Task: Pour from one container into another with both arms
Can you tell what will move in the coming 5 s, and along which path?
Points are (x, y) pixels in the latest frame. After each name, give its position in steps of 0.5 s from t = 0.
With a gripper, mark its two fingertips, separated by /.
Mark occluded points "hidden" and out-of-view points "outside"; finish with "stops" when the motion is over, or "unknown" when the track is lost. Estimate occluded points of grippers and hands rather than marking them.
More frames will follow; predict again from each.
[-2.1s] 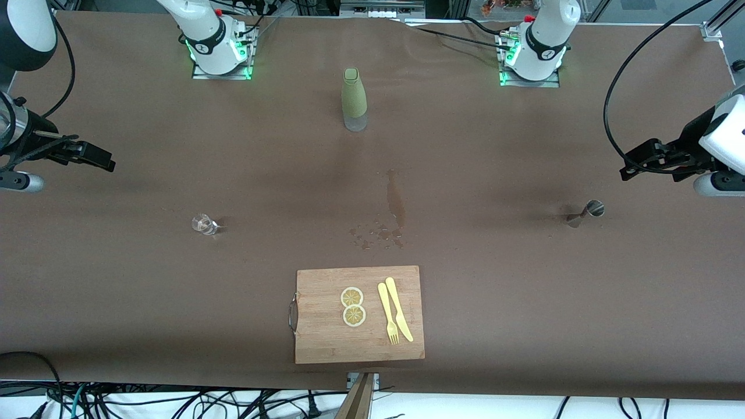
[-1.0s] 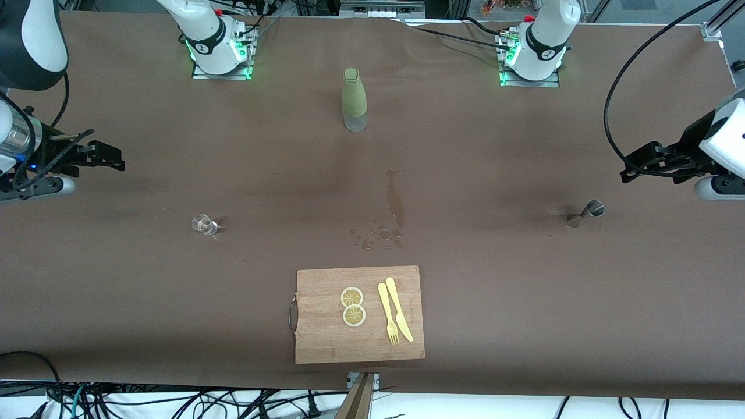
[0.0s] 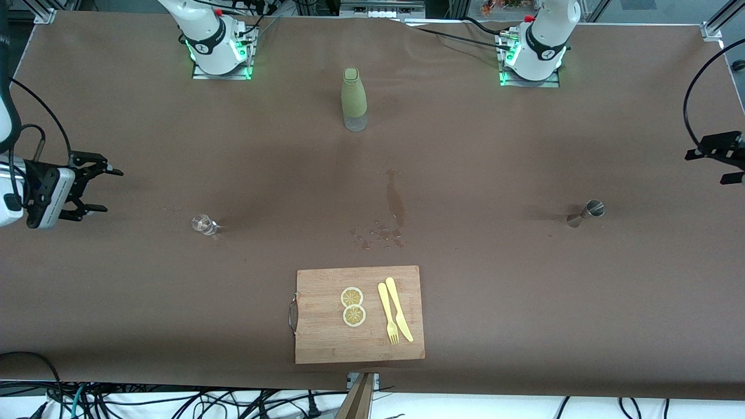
small clear glass: (206, 225) (206, 225) (206, 225) (206, 225) (206, 225) (206, 225) (206, 225) (216, 227) (245, 236) (275, 245) (309, 247)
metal jigger: (585, 213) (585, 213) (585, 213) (585, 213) (585, 213) (585, 213) (585, 213) (578, 215) (553, 221) (529, 226) (487, 228)
robot's left gripper: (687, 157)/(720, 178) (680, 152)/(687, 183) (628, 172)/(632, 203) (606, 184)/(613, 213) (589, 192)/(597, 220) (579, 195)/(586, 224) (575, 195)/(580, 224) (574, 205)/(576, 218) (575, 209)/(576, 215) (550, 217)/(550, 224) (471, 231)/(471, 238)
robot's right gripper: (105, 208)/(120, 175) (141, 227)/(146, 193) (180, 238)/(184, 207) (196, 238)/(199, 209) (208, 239)/(211, 210) (216, 231)/(217, 217) (220, 228)/(220, 223) (233, 231)/(233, 226) (258, 253)/(259, 247) (290, 257)/(291, 251) (333, 257)/(334, 251)

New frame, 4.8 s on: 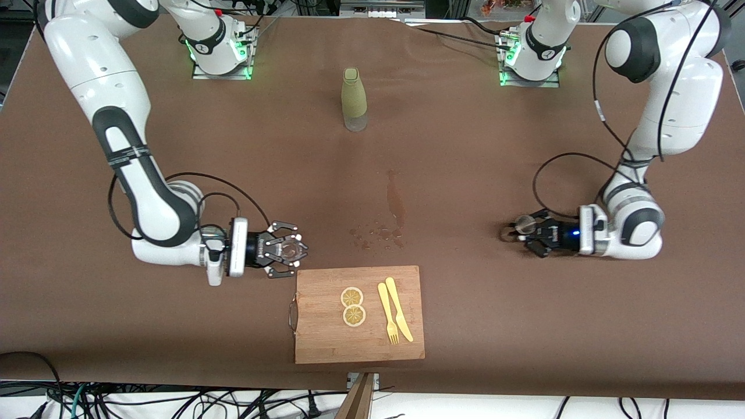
small clear glass: (290, 249) (329, 246) (363, 242) (376, 238) (379, 235) (387, 231) stops
metal jigger: (517, 229) (457, 227) (407, 226) (397, 225) (397, 226) (398, 227) (399, 228) (399, 228) (399, 228) (400, 229) (408, 234)
robot's left gripper: (509, 226)/(509, 233) (442, 232)/(442, 239) (399, 220)/(398, 227) (390, 221)/(388, 228) (389, 223)/(389, 230) (392, 225)/(391, 232) (393, 226)/(392, 233) stops
robot's right gripper: (311, 255)/(312, 249) (353, 256)/(354, 250) (375, 255)/(377, 249) (388, 249)/(391, 244) (388, 247)/(390, 242) (393, 247)/(394, 242) stops

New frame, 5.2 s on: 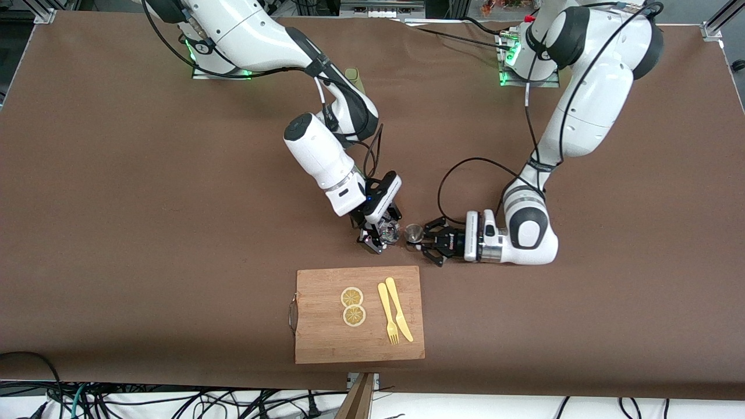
small clear glass: (390, 233) (364, 250) (333, 263) (299, 260) (266, 256) (232, 252) (216, 241) (209, 234) stops
metal jigger: (412, 237) (469, 246) (538, 237) (552, 228) (561, 220) (570, 211) stops
robot's left gripper: (408, 237)/(407, 244) (460, 246)/(461, 253) (529, 237)/(530, 244) (568, 221)/(569, 228) (561, 211)/(561, 217) (560, 204)/(560, 219) (595, 200)/(598, 229) (640, 195)/(640, 226) (638, 195)/(651, 221) (627, 185)/(664, 205) (662, 171)/(713, 189)
robot's right gripper: (393, 250)/(396, 245) (369, 266)/(372, 262) (342, 277)/(346, 271) (302, 277)/(304, 271) (279, 272)/(280, 266) (255, 258)/(255, 252) (237, 242)/(237, 236) (230, 236)/(230, 231) (229, 241)/(230, 226) (221, 249)/(222, 219) (196, 249)/(197, 218)

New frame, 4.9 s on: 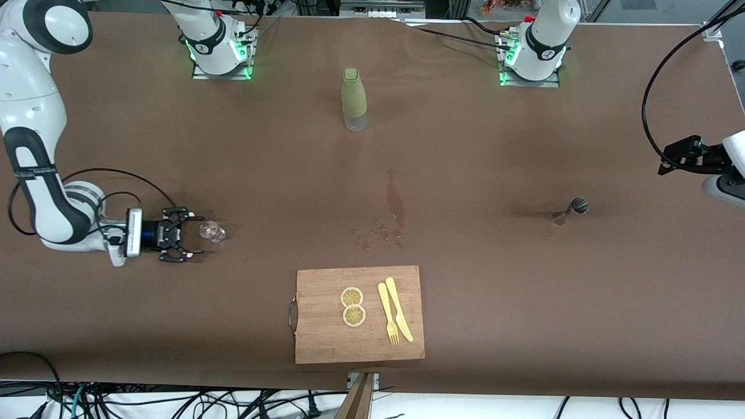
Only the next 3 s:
robot's left gripper: (662, 171)/(711, 190) (648, 165)/(698, 167) (642, 147)/(689, 149) (631, 145)/(677, 147) stops
robot's right gripper: (203, 250)/(204, 219) (163, 240)/(164, 207) (115, 225)/(124, 193) (90, 209)/(110, 178) (66, 175)/(104, 155) (72, 141)/(115, 148) (59, 137)/(100, 145)

